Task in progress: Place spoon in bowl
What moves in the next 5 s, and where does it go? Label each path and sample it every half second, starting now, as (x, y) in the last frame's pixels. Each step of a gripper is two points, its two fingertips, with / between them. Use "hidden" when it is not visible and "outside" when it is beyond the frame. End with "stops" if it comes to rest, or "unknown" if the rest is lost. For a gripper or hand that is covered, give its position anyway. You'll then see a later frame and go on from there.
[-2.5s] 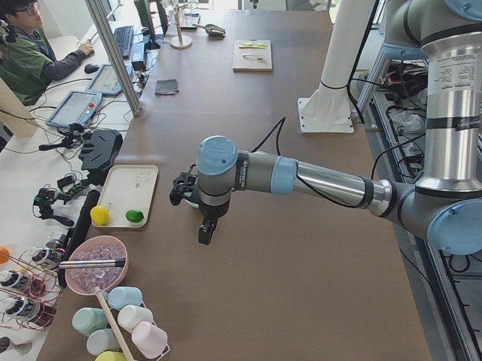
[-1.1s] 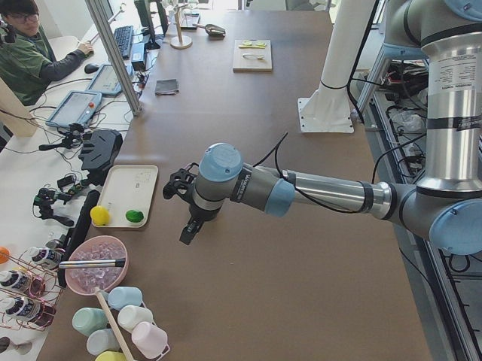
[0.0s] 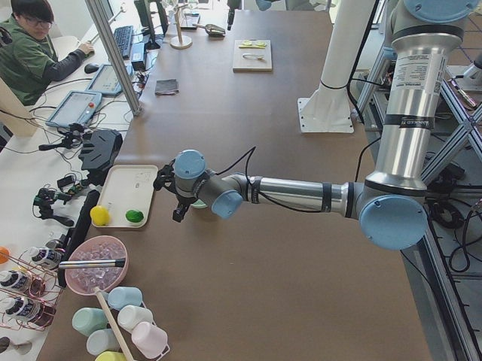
light green bowl: (199, 197) hidden hidden hidden hidden (221, 111) (234, 103) (240, 100) stops
robot's left gripper: (181, 218)/(193, 197) (189, 213)/(198, 195) (195, 210)/(200, 201) (193, 190)/(193, 189) (203, 147)/(203, 146) (222, 121)/(222, 120) (236, 110)/(236, 109) (238, 109)/(238, 104) (222, 117)/(226, 102) (189, 159)/(199, 142) (174, 197)/(189, 178)
robot's right gripper: (228, 32)/(228, 25) (230, 37)/(230, 30) (230, 36)/(231, 30) (231, 36)/(231, 29) (231, 36)/(231, 29) (231, 36)/(231, 29) (230, 36)/(231, 29) (230, 36)/(231, 29) (231, 37)/(232, 31) (240, 42)/(242, 35) (248, 52)/(250, 46)

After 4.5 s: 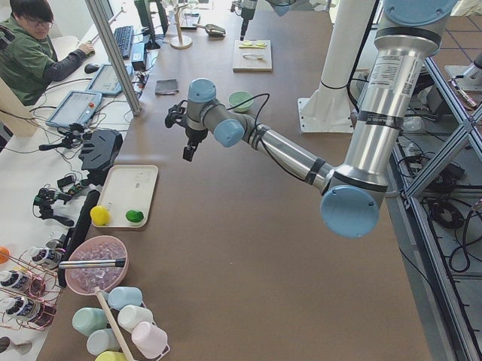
white spoon: (255, 56) (255, 56) (255, 56) (255, 56) (255, 56) (253, 58) (249, 65) (246, 81) (243, 90) (239, 96) (235, 99)
robot's left gripper: (190, 159)/(199, 142) (174, 197)/(189, 177) (174, 201)/(189, 181) (174, 201)/(189, 181) (174, 201)/(189, 182) (174, 201)/(189, 181) (175, 202)/(190, 182) (176, 204)/(191, 184) (178, 205)/(192, 185) stops
robot's right gripper: (240, 42)/(242, 35) (248, 52)/(250, 46) (250, 57)/(252, 51) (251, 58)/(253, 55) (251, 58)/(252, 55) (250, 58)/(251, 57) (243, 67)/(244, 66) (242, 83)/(243, 82) (238, 94)/(239, 93) (234, 94)/(236, 91) (228, 91)/(234, 82)

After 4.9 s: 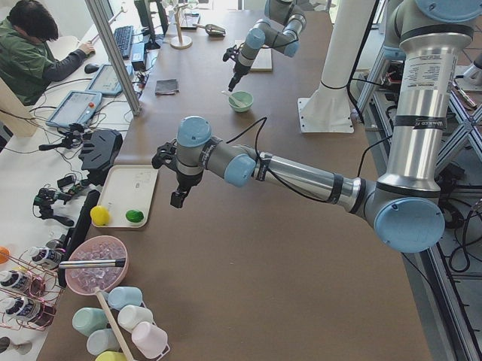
robot's left gripper: (179, 206)/(193, 186) (185, 211)/(198, 190) (205, 244)/(212, 220) (216, 256)/(221, 229) (223, 260)/(228, 232) (229, 256)/(234, 229) (231, 254)/(236, 227) (229, 252)/(235, 225) stops
robot's right gripper: (229, 92)/(235, 84) (221, 78)/(226, 68) (219, 49)/(220, 40) (229, 26)/(227, 18) (243, 12)/(240, 5) (254, 6)/(253, 1) stops

